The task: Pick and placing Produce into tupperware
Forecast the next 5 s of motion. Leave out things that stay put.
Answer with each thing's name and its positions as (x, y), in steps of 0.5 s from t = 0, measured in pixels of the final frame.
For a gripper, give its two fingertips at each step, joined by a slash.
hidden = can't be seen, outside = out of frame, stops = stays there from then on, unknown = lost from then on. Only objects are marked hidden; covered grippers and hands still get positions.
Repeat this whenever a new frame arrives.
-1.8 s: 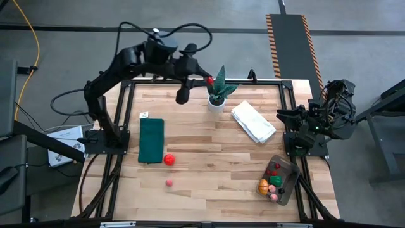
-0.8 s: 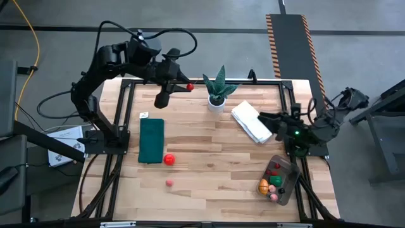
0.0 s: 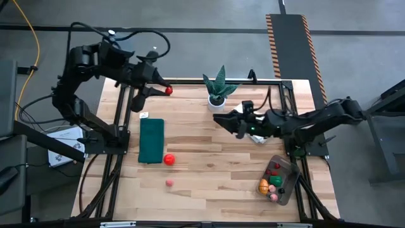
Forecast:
small red cherry: (169, 91) (190, 117) (201, 110) (209, 104) (210, 104) (213, 105) hidden hidden hidden hidden (220, 112)
robot's left gripper: (171, 89)/(169, 95) (192, 114)/(190, 120) (204, 104)/(203, 110) (210, 103)/(209, 109) (211, 102)/(210, 108) (215, 103)/(214, 109) (216, 102)/(215, 108) (216, 102)/(215, 108) (216, 102)/(215, 108) (216, 101)/(214, 110) (216, 98)/(214, 112)
robot's right gripper: (214, 118)/(214, 115) (209, 119)/(208, 116) (209, 117)/(209, 114) (211, 110)/(210, 108) (212, 105)/(210, 102) stops

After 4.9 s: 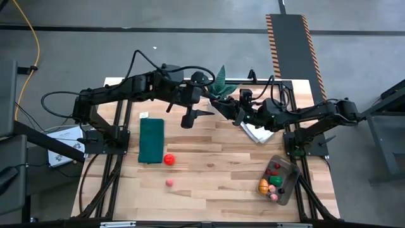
small red cherry: (216, 102) (236, 152) (246, 178) (243, 171) stops
robot's left gripper: (216, 99)/(214, 112) (215, 96)/(214, 109) (207, 88)/(206, 102) (186, 82)/(186, 96) (165, 90)/(165, 103) (156, 100)/(154, 113) (150, 111)/(149, 122) (155, 119)/(155, 128) (162, 129)/(161, 138) (158, 133)/(157, 141) (152, 132)/(151, 140)
robot's right gripper: (211, 103)/(210, 101) (211, 103)/(210, 101) (211, 104)/(210, 102) (207, 113)/(207, 111) (205, 124)/(206, 122) (213, 131)/(216, 128) (220, 149)/(223, 146) (228, 158)/(233, 156) (233, 170)/(238, 168) (238, 171)/(245, 168) (238, 173)/(247, 171)

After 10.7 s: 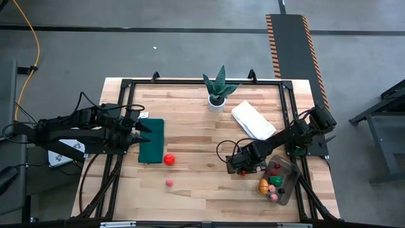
small red cherry: (243, 173) (243, 173) (244, 173) (244, 174) (242, 173) (243, 172) (247, 170) (257, 171) (266, 172) hidden hidden
robot's right gripper: (241, 174)/(245, 173) (241, 174)/(245, 173) (241, 174)/(245, 174) (241, 176)/(245, 176) (240, 175)/(244, 174) (240, 173)/(244, 172) (246, 169)/(249, 169) (256, 165)/(260, 165) (266, 170)/(270, 170) (272, 177)/(276, 176) (275, 180)/(279, 180)

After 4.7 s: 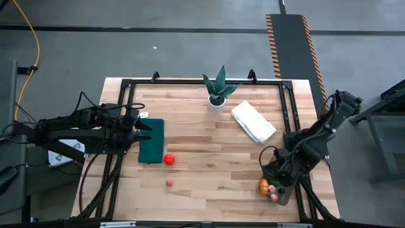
robot's right gripper: (274, 179)/(278, 179) (273, 180)/(277, 179) (269, 182)/(273, 182) (268, 189)/(272, 188) (269, 192)/(273, 191) (270, 192)/(274, 191) (269, 192)/(275, 191) (270, 193)/(276, 191) (270, 182)/(276, 181) (254, 163)/(258, 163) (235, 151)/(238, 149)

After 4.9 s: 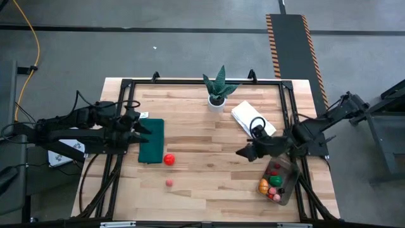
robot's left gripper: (152, 134)/(149, 141) (145, 143)/(141, 148) (147, 161)/(142, 167) (153, 169)/(151, 177) (155, 171)/(156, 181) (154, 168)/(158, 177) (147, 165)/(151, 173) (149, 166)/(154, 173) (150, 172)/(154, 181) (155, 173)/(158, 183) (161, 176)/(163, 187)
robot's right gripper: (236, 153)/(240, 152) (233, 147)/(236, 145) (233, 148)/(236, 146) (234, 151)/(236, 147) (237, 152)/(239, 148) (241, 155)/(243, 151) (241, 155)/(243, 151) (240, 152)/(242, 148) (240, 151)/(242, 146) (240, 147)/(242, 143) (240, 146)/(242, 143)

